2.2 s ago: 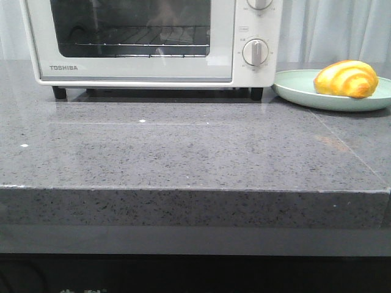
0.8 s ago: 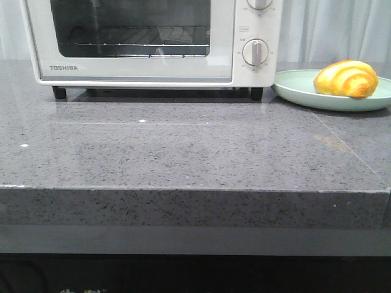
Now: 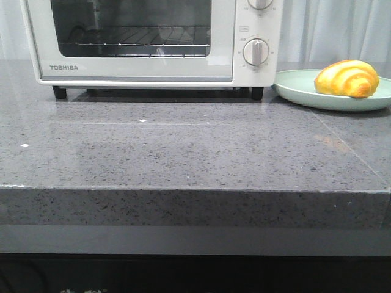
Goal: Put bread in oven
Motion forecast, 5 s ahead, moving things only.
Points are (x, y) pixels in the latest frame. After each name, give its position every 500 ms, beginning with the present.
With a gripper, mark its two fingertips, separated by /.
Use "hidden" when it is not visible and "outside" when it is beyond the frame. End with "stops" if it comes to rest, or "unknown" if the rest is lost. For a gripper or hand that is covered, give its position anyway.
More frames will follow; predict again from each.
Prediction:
oven door with glass window: (133, 40) (133, 40) (133, 40) (132, 40) (130, 39) (128, 39) (125, 42) (122, 71) (122, 104) stops
robot's left gripper: outside outside outside outside (134, 7)/(134, 7) (135, 23)/(135, 23) (125, 40)/(125, 40) (105, 46)/(105, 46) outside outside outside

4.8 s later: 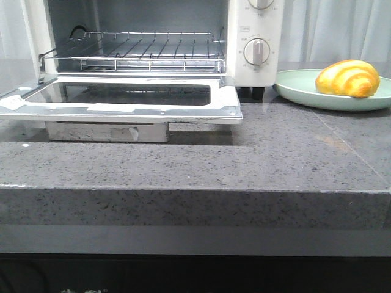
golden croissant: (346, 79) (346, 79) (347, 80) (350, 69) (347, 14) (243, 13) (196, 20) (167, 31) (147, 40) stops
robot's right gripper: outside (351, 23)/outside (348, 61)/(388, 78) (354, 62)/(373, 71) outside outside outside outside/(162, 15) outside/(161, 8) outside outside

